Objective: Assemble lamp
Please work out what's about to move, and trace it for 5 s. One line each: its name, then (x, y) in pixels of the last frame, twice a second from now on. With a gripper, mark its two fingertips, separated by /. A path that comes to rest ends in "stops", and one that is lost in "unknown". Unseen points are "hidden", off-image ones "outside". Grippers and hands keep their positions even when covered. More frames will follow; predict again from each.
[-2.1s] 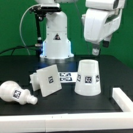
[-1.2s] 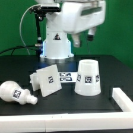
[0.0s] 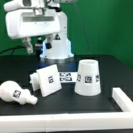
white square lamp base: (47, 81) (47, 81) (48, 81) (48, 81) (48, 82) (48, 82) (48, 82) (46, 78) (41, 70) (42, 69) (45, 70)
gripper: (32, 53)/(46, 50) (30, 56)/(45, 51) (26, 74)/(41, 69) (30, 80)/(46, 74) (33, 87)/(50, 80) (37, 86)/(47, 82) (38, 85)/(46, 82) (38, 80)/(45, 77) (34, 73)/(39, 71) (39, 73)/(38, 70) (39, 74)/(34, 71)

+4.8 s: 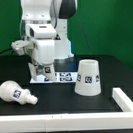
white square lamp base: (43, 70) (48, 71) (44, 72) (43, 73) (43, 74) stops
gripper: (38, 73)/(35, 71) (48, 75)/(40, 73) (44, 75)/(35, 74) (45, 80)/(36, 78) (48, 81)/(33, 78) (49, 71)/(29, 67) (46, 66)/(33, 62) (46, 66)/(46, 63) (40, 64)/(52, 63) (39, 65)/(59, 64) (34, 65)/(57, 64)

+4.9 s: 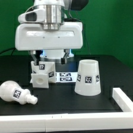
white square lamp base: (43, 74) (43, 74) (43, 74) (43, 74) (43, 74) (43, 74) (43, 74) (43, 74) (44, 74) (45, 72) (46, 67)
gripper: (38, 65)/(60, 64) (29, 65)/(50, 65) (25, 65)/(47, 64) (30, 66)/(50, 65) (32, 72)/(52, 71) (30, 71)/(51, 69) (28, 72)/(49, 70) (28, 76)/(49, 74) (33, 78)/(53, 76) (35, 78)/(50, 77) (36, 72)/(51, 70)

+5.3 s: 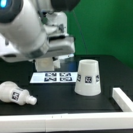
white square lamp base: (47, 59) (47, 65) (53, 62) (68, 71) (84, 77) (94, 82) (111, 90) (109, 95) (109, 102) (110, 104) (108, 105)
gripper: (36, 62)/(52, 60) (36, 64)/(53, 62) (42, 54)/(62, 52) (58, 62)/(79, 61) (71, 67)/(92, 66) (89, 74)/(111, 72) (98, 79)/(120, 77) (93, 87)/(114, 85) (97, 94)/(118, 91) (103, 98)/(123, 96) (100, 98)/(127, 96)

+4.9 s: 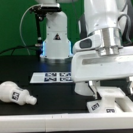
white square lamp base: (108, 105) (108, 105) (103, 105) (100, 105) (110, 105) stops
gripper: (101, 98)/(126, 96) (100, 98)/(127, 96) (94, 98)/(121, 96) (91, 101)/(118, 99) (104, 101)/(130, 98) (99, 102)/(126, 99) (98, 102)/(124, 100) (95, 100)/(122, 98) (93, 93)/(121, 90) (79, 75)/(107, 73) (80, 73)/(108, 71)

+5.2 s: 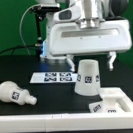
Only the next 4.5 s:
white lamp bulb: (15, 94) (15, 94) (15, 94) (15, 94) (15, 94) (15, 94) (16, 93) (17, 87) (20, 78) (23, 78)
gripper: (75, 72)/(103, 71) (42, 72)/(69, 69) (37, 75)/(60, 72) (23, 81)/(38, 77) (17, 85)/(27, 79) (14, 97)/(25, 89) (13, 96)/(20, 91) (17, 92)/(19, 88) (22, 82)/(16, 79) (31, 79)/(19, 77)

